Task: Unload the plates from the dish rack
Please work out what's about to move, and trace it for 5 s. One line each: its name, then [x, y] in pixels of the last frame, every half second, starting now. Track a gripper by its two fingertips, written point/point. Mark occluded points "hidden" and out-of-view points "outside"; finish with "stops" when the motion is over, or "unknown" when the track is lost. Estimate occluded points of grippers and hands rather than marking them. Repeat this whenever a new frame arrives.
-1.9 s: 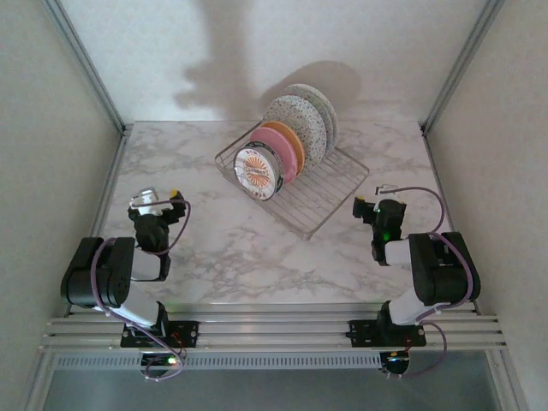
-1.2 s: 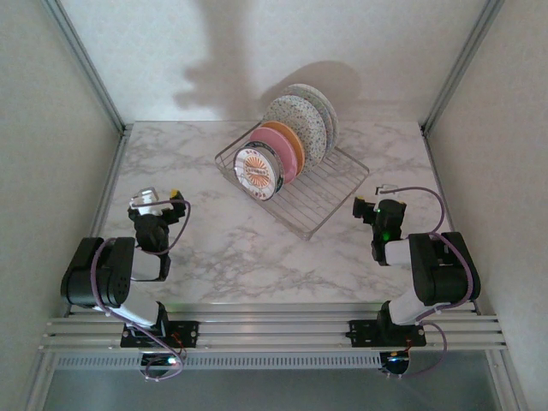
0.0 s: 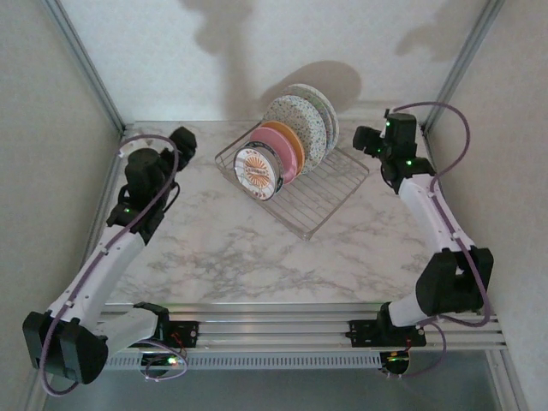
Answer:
white plaid plate: [309, 122] [309, 122] [309, 122] [309, 122] [309, 122] [309, 121] [310, 120] [313, 116] [323, 100] [348, 75] [368, 66]
robot's left gripper: [163, 152]/[183, 131] [189, 169]/[211, 159] [193, 172]/[214, 163] [193, 172]/[214, 164] [194, 172]/[214, 164] [196, 170]/[217, 163] [197, 170]/[217, 163] [197, 170]/[218, 162] [199, 170]/[219, 162] [209, 159]/[228, 152] [248, 144]/[260, 131]
robot's right gripper: [363, 133]/[389, 140] [340, 145]/[356, 140] [336, 144]/[346, 141] [335, 135]/[343, 133] [332, 130]/[337, 129] [328, 127]/[330, 126] [329, 125]/[331, 124] [334, 121]/[335, 120] [347, 105]/[349, 105] [376, 89]/[378, 89] [399, 84]/[400, 85]

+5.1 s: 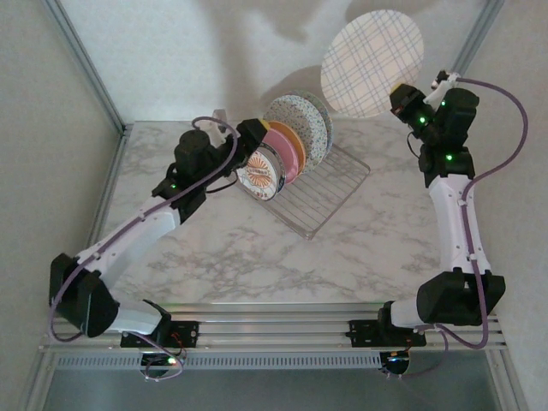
white plaid plate: [372, 64] [304, 100] [294, 104] [252, 119] [185, 143] [172, 157] [175, 163] [177, 164] stops
robot's left gripper: [258, 141]/[268, 126] [282, 136]/[286, 118] [281, 127]/[281, 125] [245, 127]/[245, 125] [175, 161]/[175, 159] [173, 177]/[173, 175] [173, 176]/[173, 175] [175, 180]/[174, 171] [171, 195]/[172, 175] [171, 195]/[173, 173] [194, 182]/[200, 164]
robot's right gripper: [394, 88]/[395, 89] [335, 116]/[335, 117] [327, 121]/[327, 122] [311, 126]/[323, 137] [260, 167]/[285, 157] [240, 176]/[266, 159] [240, 176]/[265, 159] [238, 177]/[264, 160] [244, 171]/[270, 155] [326, 123]/[357, 124] [334, 120]/[353, 116]

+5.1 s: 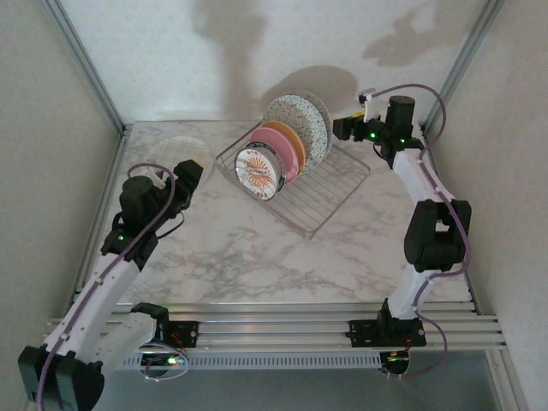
colorful floral plate: [302, 128] [302, 128] [302, 128] [302, 128] [303, 127] [304, 123] [305, 119] [313, 112] [346, 89] [371, 67] [347, 78]
robot's left gripper: [195, 181]/[201, 165] [200, 182]/[206, 168] [205, 181]/[211, 168] [208, 178]/[215, 165] [210, 177]/[217, 164] [211, 176]/[219, 163] [212, 175]/[219, 162] [213, 175]/[220, 162] [216, 170]/[223, 157] [235, 160]/[243, 148] [269, 148]/[277, 135]
robot's right gripper: [333, 122]/[350, 117] [327, 127]/[337, 123] [327, 123]/[334, 120] [326, 123]/[332, 122] [323, 123]/[328, 122] [322, 123]/[323, 122] [322, 122]/[323, 121] [331, 106]/[332, 106] [363, 91]/[365, 90] [398, 76]/[401, 76] [352, 97]/[353, 99]

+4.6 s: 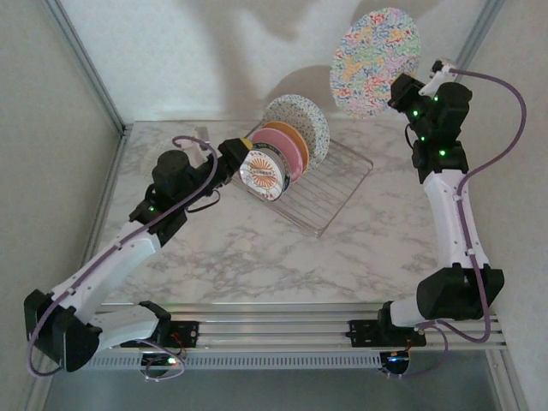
colorful floral plate: [376, 63] [340, 81] [304, 99] [272, 108] [247, 104] [204, 124] [165, 162] [170, 170] [174, 168] stops
robot's left gripper: [242, 157]/[250, 144] [271, 147]/[279, 134] [270, 144]/[275, 135] [269, 143]/[272, 138] [264, 138]/[264, 137] [189, 139]/[189, 138] [164, 186]/[164, 185] [172, 188]/[172, 187] [174, 183]/[174, 182] [174, 179]/[174, 175] [173, 182]/[174, 169]
robot's right gripper: [398, 76]/[400, 77] [342, 101]/[343, 102] [317, 113]/[317, 114] [313, 115]/[313, 116] [311, 114]/[315, 124] [293, 137]/[308, 132] [264, 174]/[283, 154] [261, 174]/[280, 155] stops

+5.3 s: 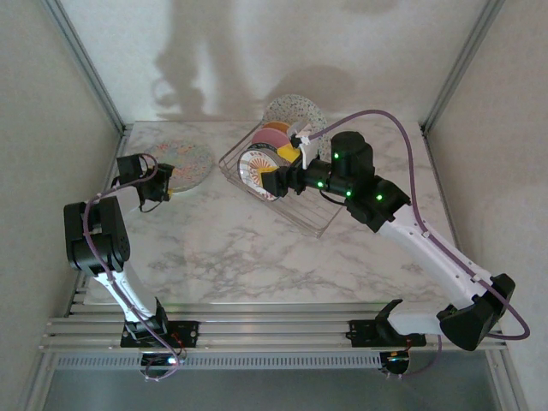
white speckled plate: [296, 134] [296, 134] [296, 134] [296, 134] [296, 134] [296, 134] [295, 134] [294, 134] [296, 132] [314, 107] [332, 82]
robot's left gripper: [171, 188]/[174, 172] [170, 193]/[173, 176] [169, 194]/[172, 177] [162, 181]/[164, 163] [195, 159]/[200, 143] [209, 168]/[216, 157] [209, 174]/[216, 163] [208, 176]/[215, 165] [206, 178]/[213, 168] [208, 179]/[214, 169] [225, 174]/[233, 164]
robot's right gripper: [259, 172]/[277, 153] [259, 172]/[277, 153] [259, 171]/[278, 153] [297, 138]/[324, 126] [334, 117]/[355, 111] [320, 136]/[333, 131] [311, 139]/[320, 136] [309, 138]/[313, 137] [309, 139]/[311, 139] [318, 125]/[319, 124] [351, 95]/[353, 94]

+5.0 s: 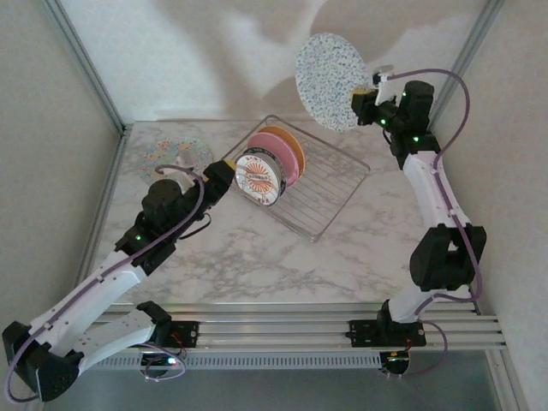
white speckled plate: [332, 82] [355, 73] [336, 108] [320, 118] [310, 114] [271, 101] [187, 103] [167, 146] [165, 165] [170, 167] [174, 166]
robot's left gripper: [225, 174]/[233, 164] [265, 156]/[273, 146] [289, 149]/[295, 136] [296, 153]/[302, 141] [299, 142]/[299, 141] [259, 120]/[259, 119] [182, 130]/[181, 129] [163, 167]/[163, 166] [163, 185]/[163, 183] [168, 185]/[168, 184] [171, 182]/[171, 181]
robot's right gripper: [352, 94]/[354, 94] [372, 93]/[373, 94] [354, 122]/[355, 125] [338, 132]/[339, 135] [337, 131]/[337, 133] [339, 123]/[346, 134] [327, 145]/[341, 141] [313, 159]/[330, 149] [273, 182]/[294, 157] [242, 169]/[268, 147] [241, 167]/[267, 147]

